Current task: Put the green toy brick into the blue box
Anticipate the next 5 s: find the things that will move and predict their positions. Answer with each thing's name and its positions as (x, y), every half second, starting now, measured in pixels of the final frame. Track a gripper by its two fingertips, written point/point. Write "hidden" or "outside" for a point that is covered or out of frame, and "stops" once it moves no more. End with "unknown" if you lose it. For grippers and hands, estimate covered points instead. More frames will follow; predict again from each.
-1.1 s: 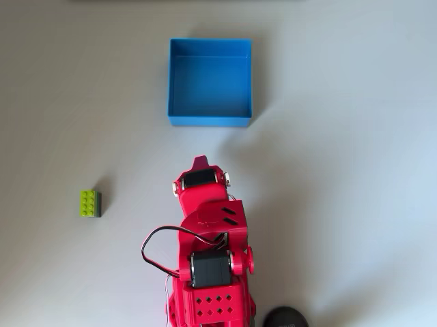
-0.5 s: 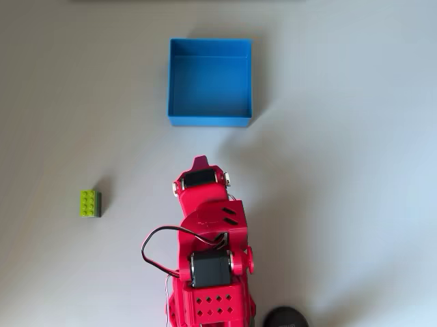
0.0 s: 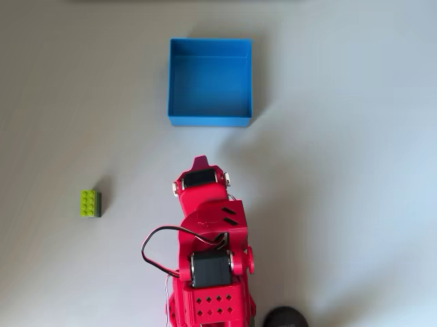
red robot gripper: (200, 157)/(201, 162) (197, 157)/(199, 162) (197, 157)/(198, 161) (193, 157)/(195, 162) (182, 160)/(185, 164) (152, 149)/(156, 155) (94, 136)/(106, 160) (74, 158)/(76, 193) (86, 183)/(83, 218) (87, 186)/(85, 217) (89, 189)/(87, 216)

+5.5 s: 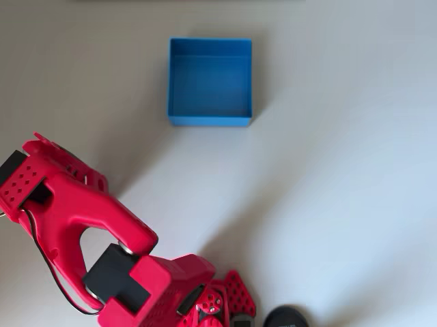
red robot gripper: (90, 192)/(89, 215) (76, 170)/(75, 193) (83, 139)/(86, 161) (127, 101)/(136, 120) (163, 82)/(176, 101) (178, 79)/(194, 101) (187, 77)/(205, 101) (186, 73)/(202, 98) (188, 82)/(196, 100) (196, 112)/(198, 121) (201, 144)/(202, 150)

